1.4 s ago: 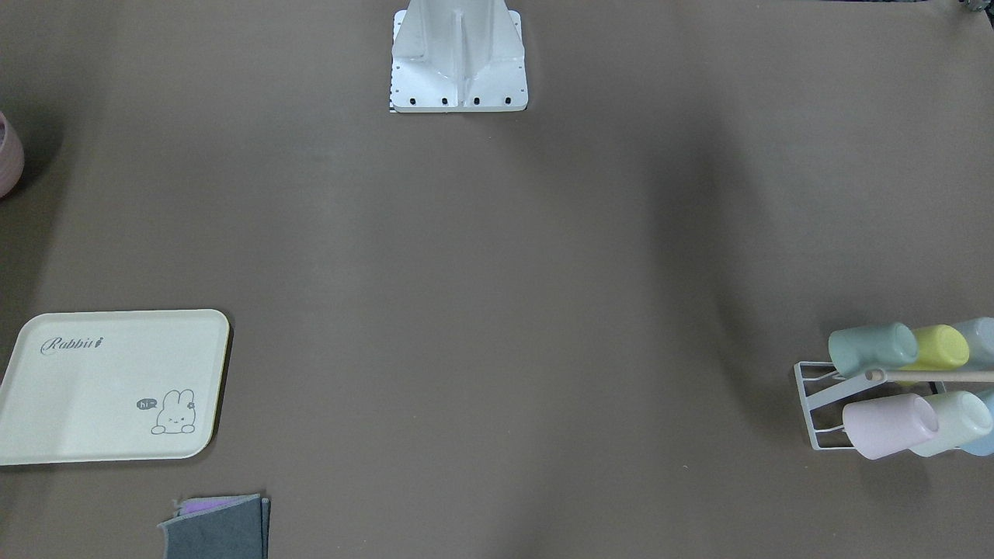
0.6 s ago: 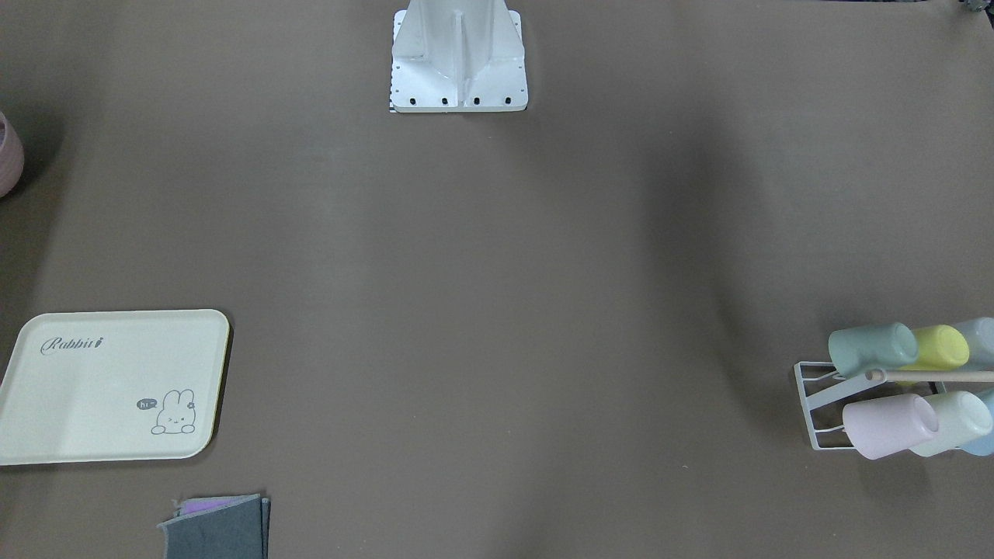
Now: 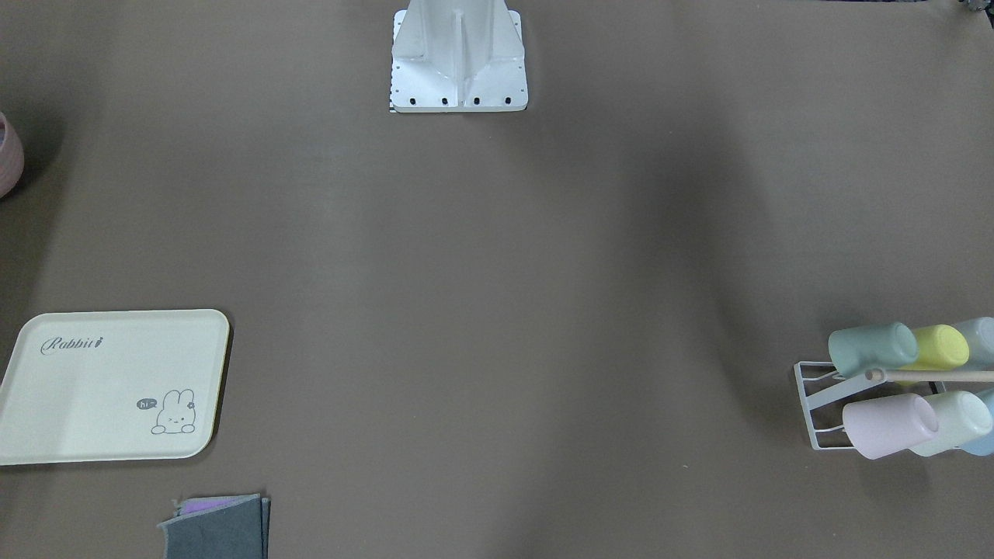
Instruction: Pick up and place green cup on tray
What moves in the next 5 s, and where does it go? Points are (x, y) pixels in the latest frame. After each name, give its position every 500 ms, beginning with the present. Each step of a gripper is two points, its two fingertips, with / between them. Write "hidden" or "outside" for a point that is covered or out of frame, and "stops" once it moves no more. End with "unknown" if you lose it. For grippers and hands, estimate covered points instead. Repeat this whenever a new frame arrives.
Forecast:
robot's left gripper: outside outside outside outside (963, 300)/(980, 276) (932, 322)/(952, 301) (896, 319)/(921, 301) (878, 323)/(903, 305) (863, 332)/(888, 315) (855, 339)/(881, 321) (853, 343)/(879, 325)
robot's right gripper: outside outside outside outside outside (26, 350)/outside (32, 359)/outside (30, 359)/outside (25, 356)/outside stops

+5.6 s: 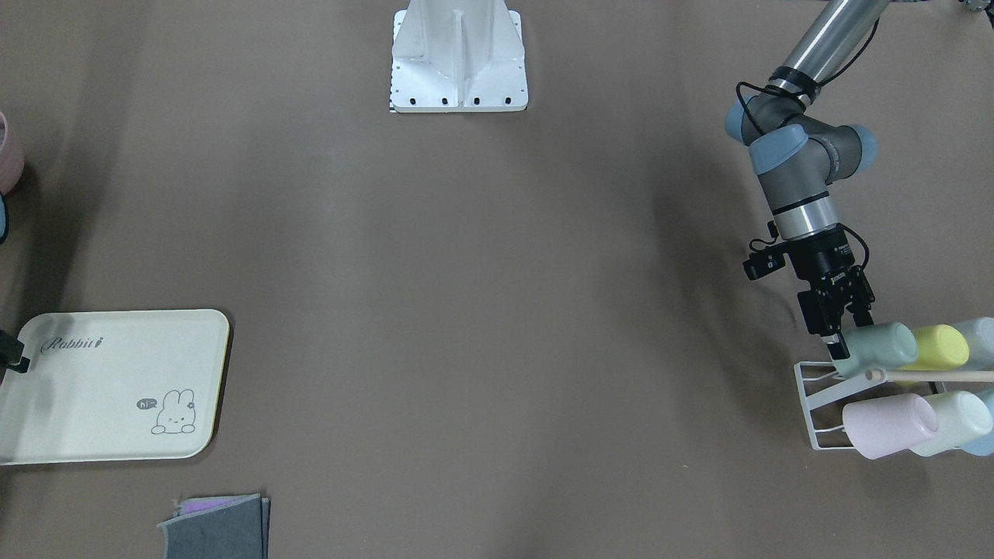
white rabbit tray: (110, 385) (110, 385) (110, 385) (110, 385) (108, 385) (107, 385) (103, 387) (100, 389) (108, 389) (181, 378) (307, 359)
robot's left gripper: (843, 357)/(869, 337) (846, 358)/(872, 339) (845, 360)/(871, 342) (837, 363)/(868, 346) (841, 364)/(873, 346) (847, 365)/(878, 347) (845, 366)/(877, 348) (843, 370)/(874, 352) stops
robot's right gripper: (21, 364)/outside (20, 369)/outside (16, 370)/outside (15, 371)/outside (10, 372)/outside (10, 372)/outside (8, 373)/(2, 374) outside outside (56, 367)/(53, 368) (233, 346)/(230, 347)

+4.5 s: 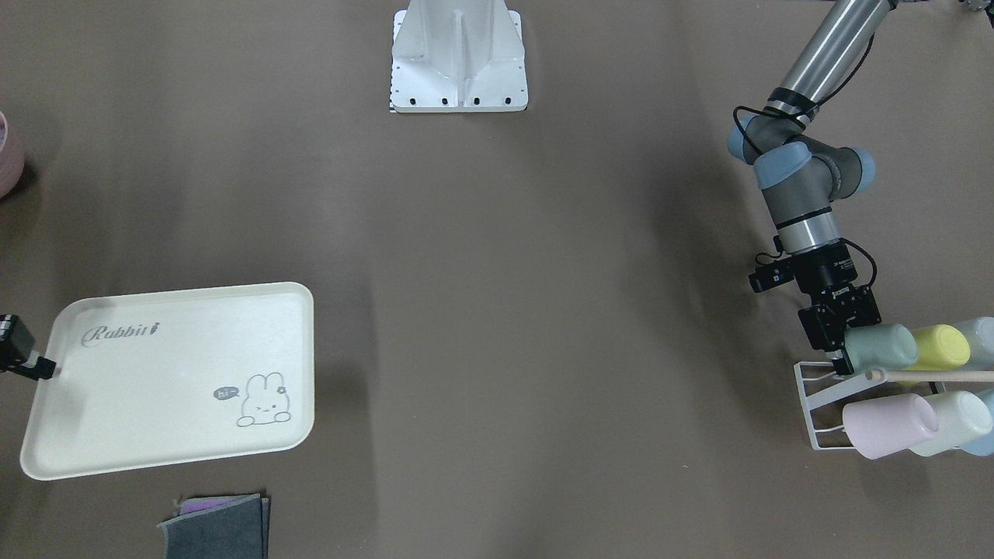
green cup: (878, 349) (880, 349) (883, 348) (896, 348) (912, 348) (919, 344) (917, 337) (893, 332) (813, 329) (733, 327) (649, 317)
white rabbit tray: (174, 379) (300, 360) (427, 341) (458, 328) (460, 317) stops
robot's left gripper: (847, 372)/(873, 358) (848, 373)/(874, 359) (849, 371)/(878, 359) (857, 369)/(888, 357) (875, 369)/(910, 358) (889, 367)/(927, 355) (891, 357)/(930, 347) (870, 350)/(902, 346) (812, 352)/(825, 354) (724, 343)/(715, 344) (635, 323)/(614, 313)
robot's right gripper: (46, 368)/(43, 370) (224, 347)/(221, 348) (343, 324)/(340, 324) (383, 302)/(380, 302) (376, 297)/(373, 298) (368, 299)/(366, 299) (367, 299)/(363, 300) (367, 292)/(335, 298) (304, 304)/(253, 310) (170, 271)/(99, 289) (24, 242)/outside

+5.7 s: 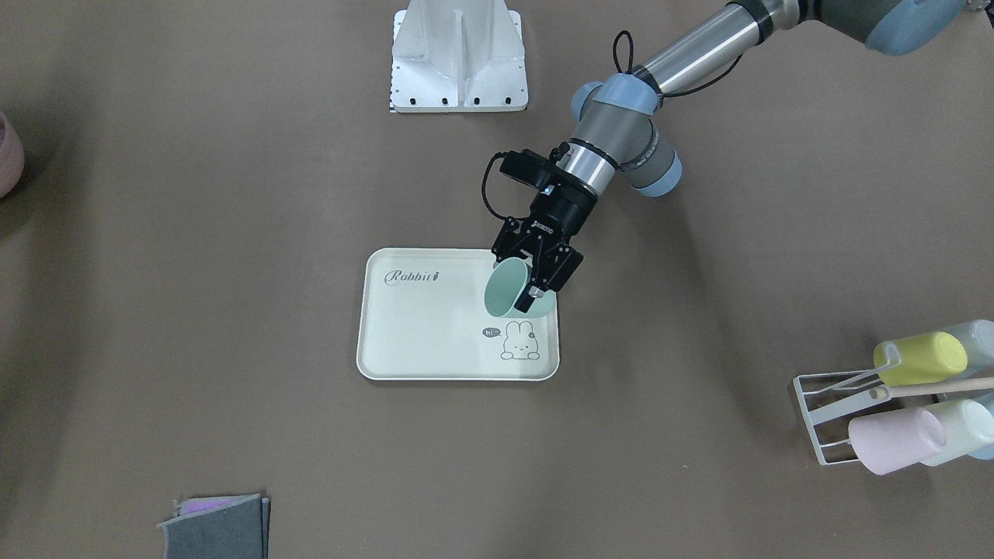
green cup: (519, 289) (506, 289) (493, 290) (482, 291) (480, 292) (481, 293) (481, 297) (480, 301) stops
robot's left gripper: (519, 309)/(493, 291) (499, 301)/(468, 282) (502, 307)/(464, 291) (496, 310)/(456, 294) (496, 312)/(454, 295) (500, 313)/(456, 296) (500, 313)/(456, 295) (500, 312)/(454, 294) (502, 311)/(453, 291) (496, 301)/(442, 278) (516, 294)/(457, 269)

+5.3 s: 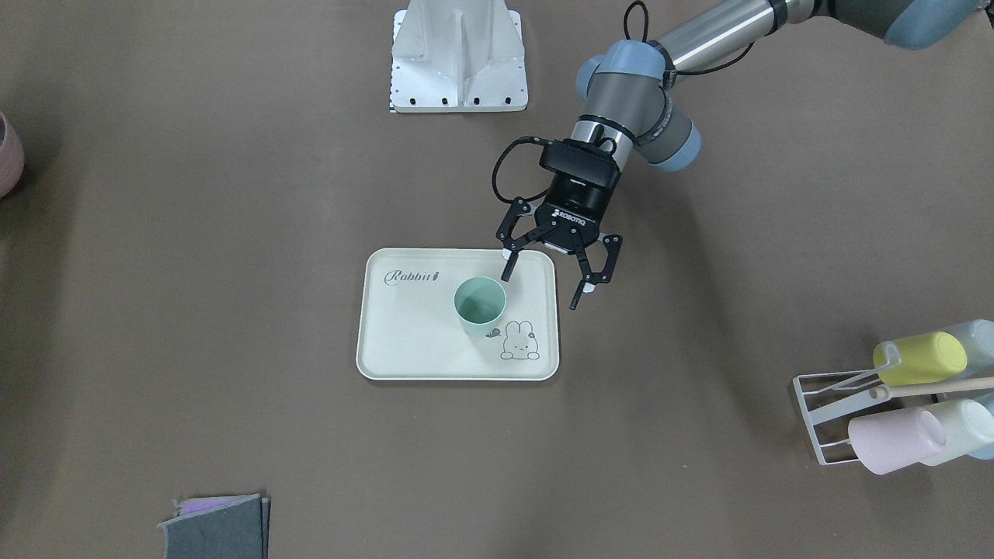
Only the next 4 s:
robot's left gripper: (570, 307)/(508, 281) (724, 318)/(650, 293) (955, 339)/(871, 318) outside outside outside outside outside outside

